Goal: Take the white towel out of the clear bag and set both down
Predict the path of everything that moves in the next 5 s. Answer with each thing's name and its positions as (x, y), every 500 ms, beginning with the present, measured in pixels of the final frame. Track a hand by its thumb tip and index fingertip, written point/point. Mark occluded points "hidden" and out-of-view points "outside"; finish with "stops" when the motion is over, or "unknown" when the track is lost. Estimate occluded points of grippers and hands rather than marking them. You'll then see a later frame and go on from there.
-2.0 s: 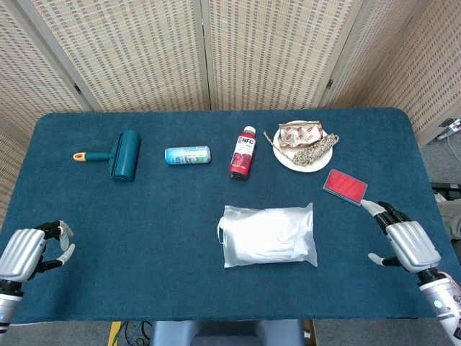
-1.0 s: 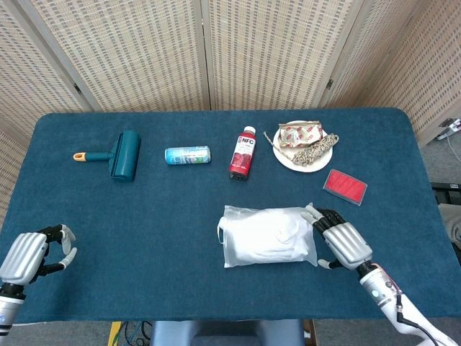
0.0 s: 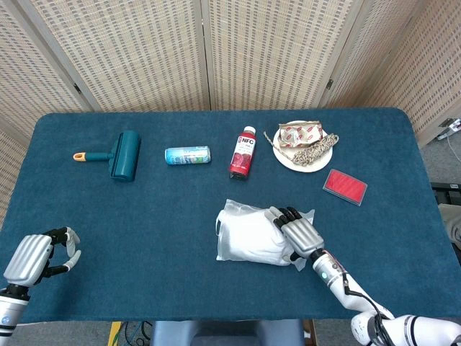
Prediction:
white towel: (259, 236) (252, 233) (251, 230) (251, 220) (248, 215) (244, 218) (236, 219) (227, 218) stops
clear plastic bag: (263, 235) (258, 231) (258, 228) (259, 217) (256, 212) (250, 215) (242, 216) (234, 216) stops
left hand: (80, 251)/(79, 242) (83, 253)/(82, 246) (85, 250)/(84, 241) (103, 245)/(104, 218) (127, 232)/(130, 193) (148, 223)/(153, 183) (160, 225)/(168, 186) (172, 232)/(183, 194) (182, 236)/(195, 198) (190, 238)/(201, 198) (189, 236)/(198, 192)
right hand: (284, 257)/(265, 213) (277, 250)/(260, 220) (277, 247)/(260, 219) (282, 238)/(264, 209) (283, 234)/(262, 205) (280, 235)/(257, 207) (274, 234)/(249, 208) (268, 233)/(241, 207) (264, 232)/(237, 206) stops

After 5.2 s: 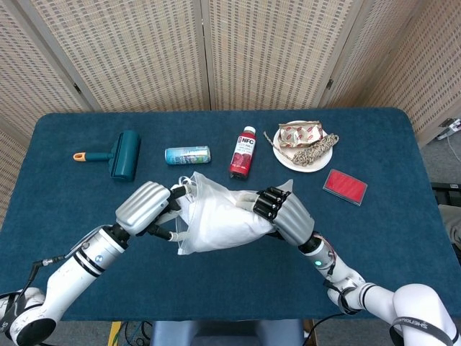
white towel: (225, 217) (224, 218) (224, 221) (225, 221) (226, 218) (226, 216) (225, 215) (221, 217) (219, 223) (212, 231) (208, 234)
clear plastic bag: (232, 214) (230, 217) (228, 220) (230, 219) (233, 216) (235, 214) (236, 212) (232, 216) (228, 222) (220, 231) (215, 235)
left hand: (189, 235)/(197, 190) (192, 240)/(203, 196) (192, 243)/(205, 201) (193, 240)/(204, 203) (193, 238)/(202, 206) (191, 235)/(198, 204) (186, 230)/(189, 199) (183, 230)/(186, 202) (186, 235)/(189, 210) (187, 242)/(192, 218) (187, 245)/(192, 220)
right hand: (263, 230)/(236, 204) (261, 231)/(233, 205) (260, 231)/(232, 207) (261, 231)/(234, 206) (264, 229)/(237, 204) (266, 229)/(240, 203) (269, 228)/(245, 203) (269, 227)/(248, 191) (269, 226)/(253, 183) (275, 227)/(259, 186) (276, 231)/(258, 201)

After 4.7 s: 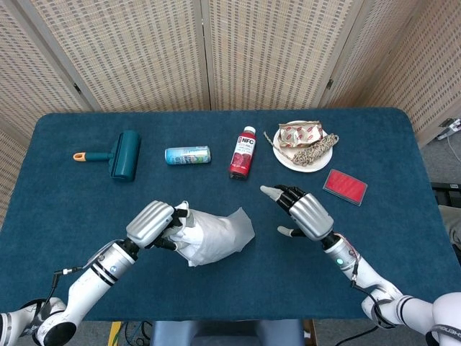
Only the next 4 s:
white towel: (208, 234) (208, 234) (208, 234) (208, 234) (206, 233) (190, 230) (175, 232) (168, 233) (167, 233)
clear plastic bag: (215, 235) (215, 235) (215, 235) (215, 235) (224, 232) (254, 225) (285, 220) (285, 228) (284, 231)
left hand: (187, 245)/(192, 220) (187, 245)/(192, 220) (187, 245)/(192, 220) (185, 245)/(190, 220) (179, 245)/(183, 221) (161, 243)/(163, 220) (148, 241)/(150, 219) (133, 240)/(137, 194) (88, 242)/(88, 196)
right hand: (278, 228)/(261, 188) (272, 232)/(255, 206) (260, 234)/(243, 209) (254, 236)/(237, 213) (263, 228)/(249, 211) (299, 219)/(285, 202) (328, 214)/(315, 195) (335, 214)/(320, 176) (369, 222)/(355, 174)

